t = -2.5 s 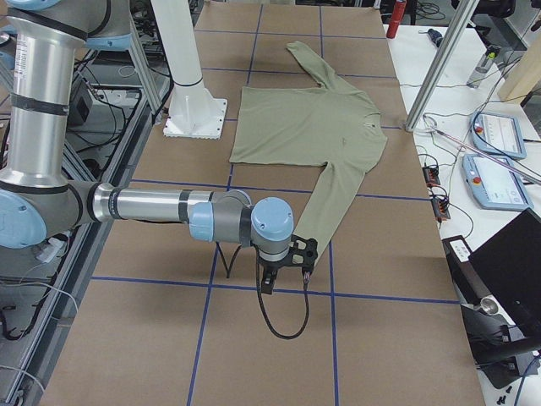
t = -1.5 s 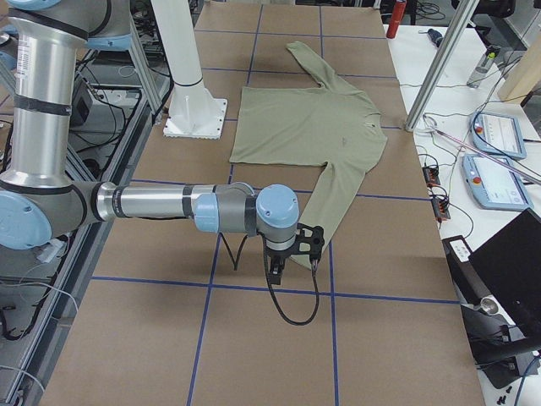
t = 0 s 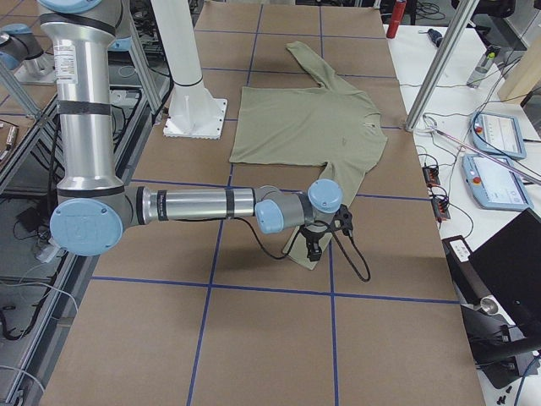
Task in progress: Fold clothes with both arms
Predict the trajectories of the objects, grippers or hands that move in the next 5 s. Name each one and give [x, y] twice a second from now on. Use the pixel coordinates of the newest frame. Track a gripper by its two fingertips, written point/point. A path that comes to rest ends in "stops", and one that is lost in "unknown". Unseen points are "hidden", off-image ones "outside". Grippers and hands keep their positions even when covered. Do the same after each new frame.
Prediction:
robot's right gripper: [304, 231]/[310, 256] [303, 240]/[311, 263] [304, 245]/[311, 269] [306, 246]/[312, 269] [304, 248]/[310, 271] [303, 250]/[309, 272] [302, 251]/[307, 273] [305, 256]/[307, 266] [307, 256]/[307, 257] [310, 235]/[310, 236] [321, 193]/[322, 194]

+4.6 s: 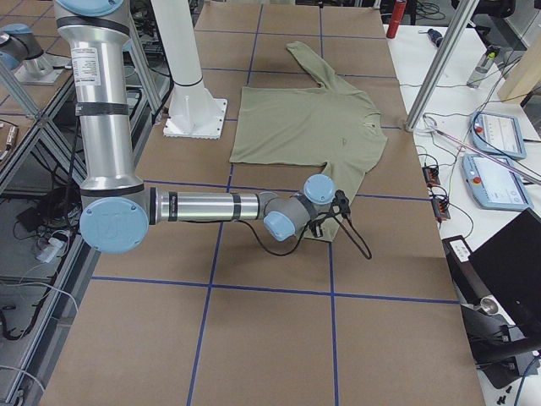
olive green long-sleeve shirt: [315, 134] [314, 130] [313, 126] [312, 123] stops
robot's left gripper: [327, 3]/[321, 10] [327, 3]/[321, 10] [326, 3]/[320, 10] [326, 3]/[320, 10] [325, 3]/[319, 10] [324, 3]/[319, 10] [324, 3]/[319, 10] [324, 3]/[319, 10] [324, 4]/[319, 11] [323, 5]/[319, 12] [312, 19]/[311, 24]
robot's right gripper: [312, 225]/[312, 226] [325, 177]/[325, 178] [337, 123]/[337, 124] [342, 83]/[342, 83] [335, 75]/[336, 75] [328, 71]/[328, 72] [328, 78]/[328, 78] [327, 80]/[328, 81] [325, 65]/[329, 74] [324, 63]/[329, 77] [322, 72]/[324, 86]

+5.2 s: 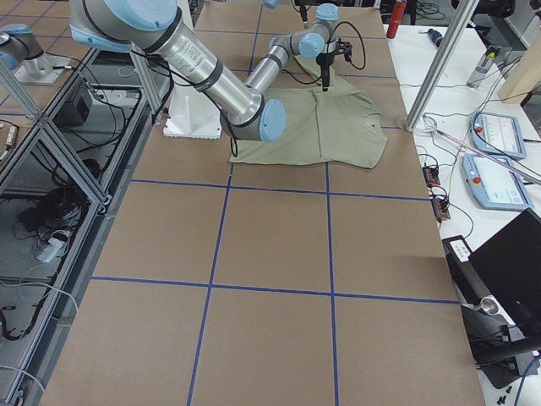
robot's left gripper: [306, 25]/[307, 29] [303, 32]/[304, 38] [298, 40]/[299, 46] [297, 41]/[297, 48] [297, 42]/[297, 48] [296, 43]/[297, 48] [297, 45]/[297, 47] [298, 45]/[298, 46] [297, 43]/[297, 43] [309, 46]/[309, 46] [320, 49]/[320, 49]
robot's right gripper: [323, 77]/[324, 91] [320, 103]/[323, 118] [321, 122]/[325, 138] [321, 123]/[326, 139] [321, 122]/[325, 138] [319, 120]/[324, 136] [319, 120]/[324, 136] [319, 119]/[324, 136] [317, 122]/[322, 139] [316, 131]/[320, 148] [319, 138]/[323, 156]

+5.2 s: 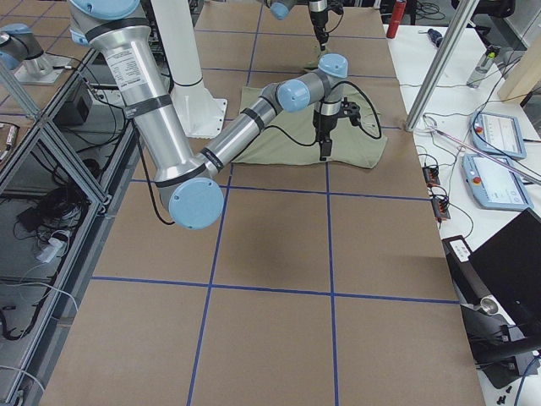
robot's left gripper: [323, 52]/[323, 52] [332, 67]/[332, 67] [335, 88]/[335, 88] [328, 115]/[328, 115] [315, 134]/[316, 134] [301, 144]/[307, 146] [312, 130]/[322, 135] [302, 102]/[308, 109] [290, 75]/[291, 83] [280, 63]/[280, 71] [271, 64]/[271, 72]
robot's right gripper: [318, 143]/[322, 161] [314, 167]/[320, 186] [310, 185]/[316, 206] [309, 190]/[315, 212] [310, 191]/[316, 212] [313, 189]/[320, 211] [313, 186]/[320, 207] [314, 173]/[317, 195] [297, 166]/[297, 186] [270, 157]/[268, 175] [248, 152]/[246, 168]

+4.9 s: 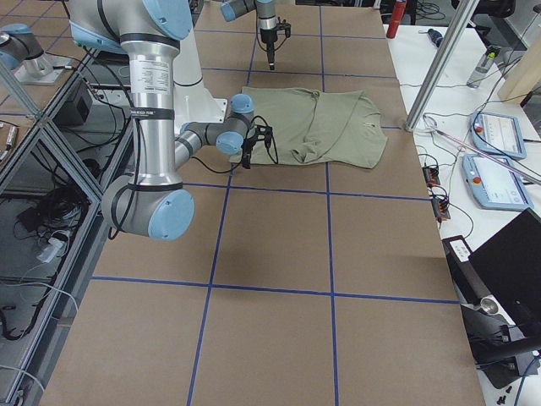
robot's left gripper: [273, 63]/[272, 71] [267, 66]/[267, 74] [267, 66]/[267, 74] [267, 66]/[266, 73] [267, 65]/[266, 72] [266, 65]/[266, 72] [266, 65]/[266, 72] [251, 76]/[253, 85] [241, 84]/[243, 94] stops
robot's right gripper: [251, 151]/[248, 168] [240, 153]/[238, 169] [236, 152]/[234, 166] [234, 154]/[233, 166] [234, 157]/[232, 167] [233, 160]/[233, 162] [233, 155]/[233, 156] [236, 150]/[235, 151] [239, 148]/[239, 149] stops

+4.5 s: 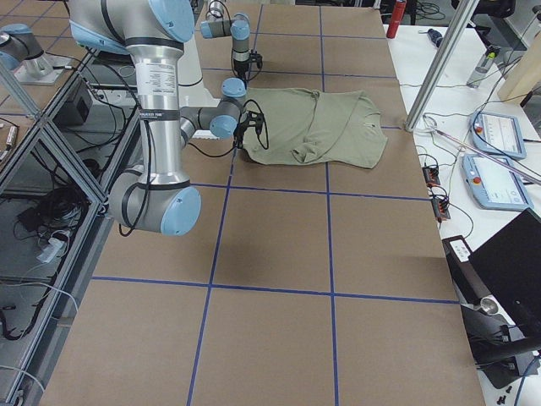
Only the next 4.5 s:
olive green long-sleeve shirt: [310, 127] [310, 127] [310, 127] [310, 127] [311, 127] [311, 127] [308, 125] [298, 123] [288, 122] [293, 123]
robot's left gripper: [241, 86]/[243, 95] [242, 87]/[244, 96] [244, 88]/[245, 96] [244, 90]/[245, 95] [245, 92]/[245, 93] [245, 91]/[245, 92] [243, 83]/[243, 83] [228, 72]/[228, 73] [215, 65]/[215, 66] [227, 63]/[227, 64]
robot's right gripper: [240, 147]/[240, 148] [241, 147]/[241, 148] [242, 147]/[242, 148] [242, 148]/[242, 149] [242, 148]/[242, 149] [244, 147]/[243, 148] [239, 147]/[239, 148] [224, 143]/[223, 143] [210, 133]/[210, 134] [231, 125]/[231, 126]

